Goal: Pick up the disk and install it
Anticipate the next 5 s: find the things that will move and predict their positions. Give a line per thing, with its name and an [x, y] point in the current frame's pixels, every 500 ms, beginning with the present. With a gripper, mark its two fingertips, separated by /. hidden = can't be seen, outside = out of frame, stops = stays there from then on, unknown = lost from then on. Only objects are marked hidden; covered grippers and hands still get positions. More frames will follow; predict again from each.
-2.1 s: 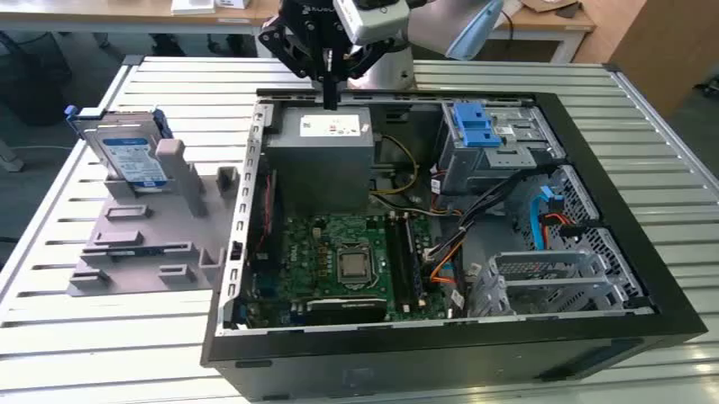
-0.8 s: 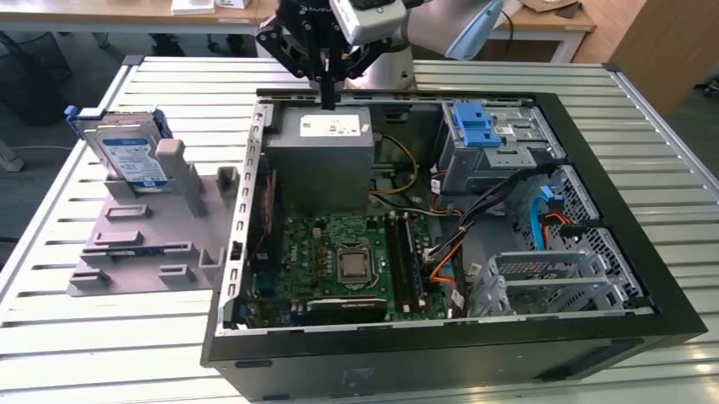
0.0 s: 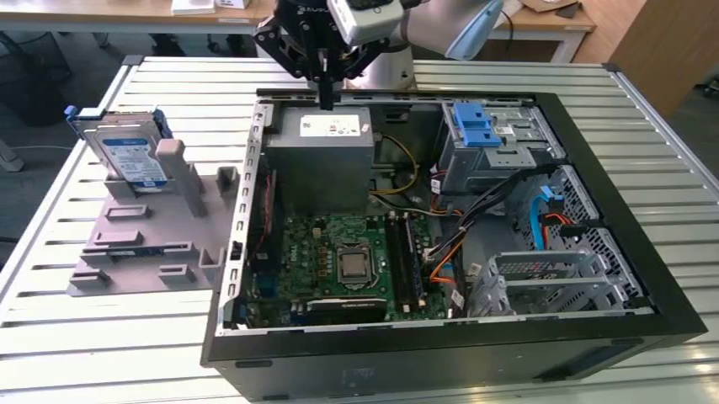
gripper: [328, 107]/[328, 107] [327, 107]/[326, 107] [324, 107]/[323, 107] [320, 107]/[320, 107] [316, 105]/[315, 105] [312, 105]/[311, 105] [308, 105]/[307, 105] [306, 106]/[306, 106] [305, 106]/[305, 106] stops

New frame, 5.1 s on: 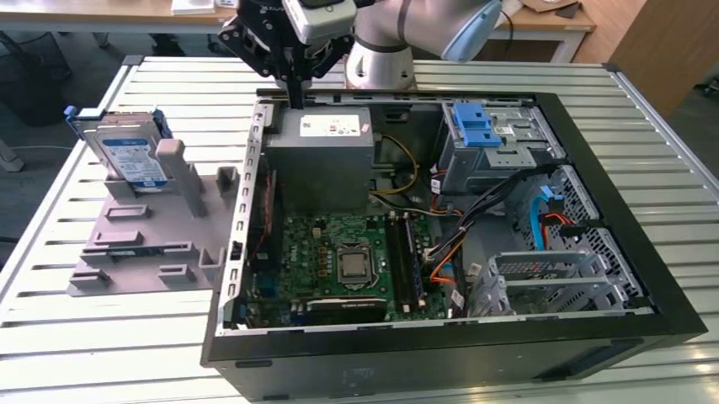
gripper: [299, 106]/[299, 106] [295, 106]/[295, 106] [288, 105]/[288, 105] [278, 101]/[277, 101] [268, 101]/[267, 101] [255, 101]/[254, 101] [240, 101]/[240, 101] [228, 101]/[227, 101] [215, 101]/[214, 101] [202, 101]/[202, 101] [188, 99]/[187, 99]

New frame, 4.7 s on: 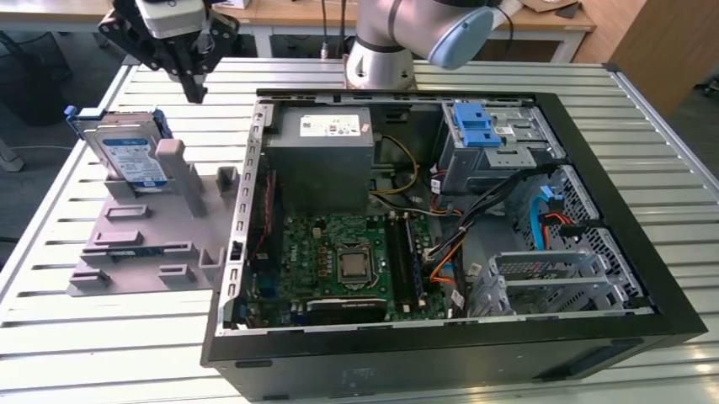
gripper: [197, 100]/[196, 100] [182, 99]/[181, 98] [170, 98]/[170, 98] [161, 97]/[160, 97] [149, 96]/[149, 96] [138, 95]/[138, 95] [127, 94]/[127, 94] [121, 95]/[120, 95] [117, 95]/[116, 95] [107, 95]/[106, 95] [95, 95]/[95, 95]

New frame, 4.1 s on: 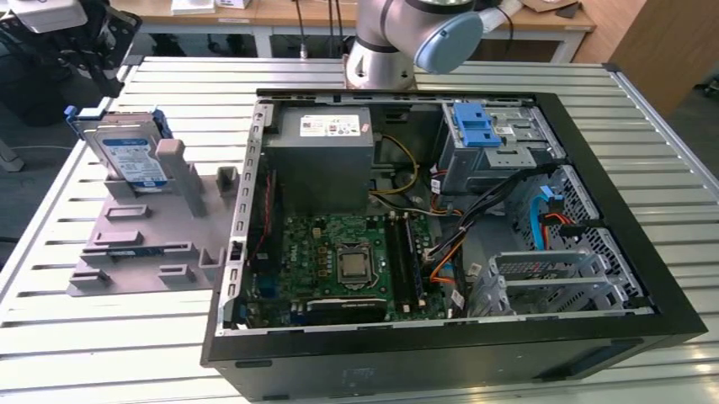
gripper: [115, 95]/[114, 95] [104, 95]/[104, 95] [93, 94]/[93, 94] [88, 94]/[87, 94] stops

